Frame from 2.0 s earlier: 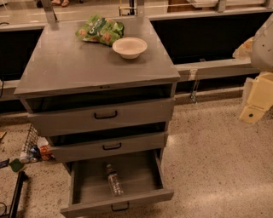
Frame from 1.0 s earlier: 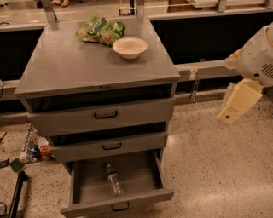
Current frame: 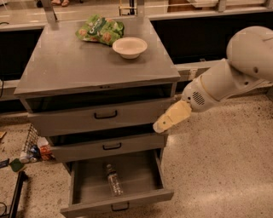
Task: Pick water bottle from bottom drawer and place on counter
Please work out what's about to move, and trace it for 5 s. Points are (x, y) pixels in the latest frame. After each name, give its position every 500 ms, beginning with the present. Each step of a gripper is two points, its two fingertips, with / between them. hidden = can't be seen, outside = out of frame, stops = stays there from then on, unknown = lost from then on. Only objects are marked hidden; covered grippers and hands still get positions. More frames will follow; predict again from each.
robot gripper: (156, 129)/(167, 114) (148, 132)/(160, 118) (131, 140)/(141, 130) (121, 152)/(130, 143) (113, 160)/(122, 151) (107, 164)/(116, 156) (101, 168)/(110, 161) (100, 169)/(110, 162) (97, 173)/(108, 166) (95, 177)/(108, 170) (95, 180)/(110, 173)

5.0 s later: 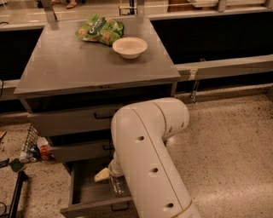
clear plastic water bottle: (115, 181) (115, 181) hidden hidden hidden hidden hidden hidden hidden (118, 174) (120, 178)
robot gripper: (95, 180)/(110, 173) (95, 181)/(115, 173) (96, 182)/(119, 175) (98, 185)/(123, 177) (103, 188)/(123, 182) (108, 189)/(122, 185) (111, 189)/(120, 186) (113, 186)/(122, 182) (114, 184)/(123, 181) (115, 185)/(125, 180) (119, 190)/(129, 184)

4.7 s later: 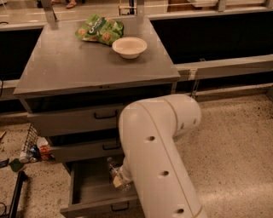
clear plastic water bottle: (119, 175) (120, 179) (122, 179) (123, 177) (122, 176) (126, 166) (128, 149) (134, 135) (134, 121) (133, 99) (124, 81)
robot gripper: (116, 186)/(126, 181) (121, 192)/(130, 185) (126, 194)/(134, 185) (128, 194)/(137, 183) (126, 192)/(135, 181) (132, 180)/(139, 167) (136, 166)/(142, 149) (140, 152)/(146, 134) (141, 137)/(146, 119) (141, 115)/(146, 96) (135, 95)/(138, 77)

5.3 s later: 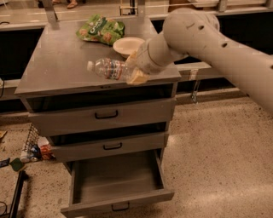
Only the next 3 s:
clear plastic water bottle: (116, 70) (108, 59) (99, 55) (96, 62) (95, 65) stops
robot gripper: (128, 83)/(131, 66) (121, 72)/(120, 54) (111, 66)/(109, 49) (108, 72)/(106, 55) (110, 75)/(105, 55) (113, 78)/(105, 53) (116, 80)/(106, 51)

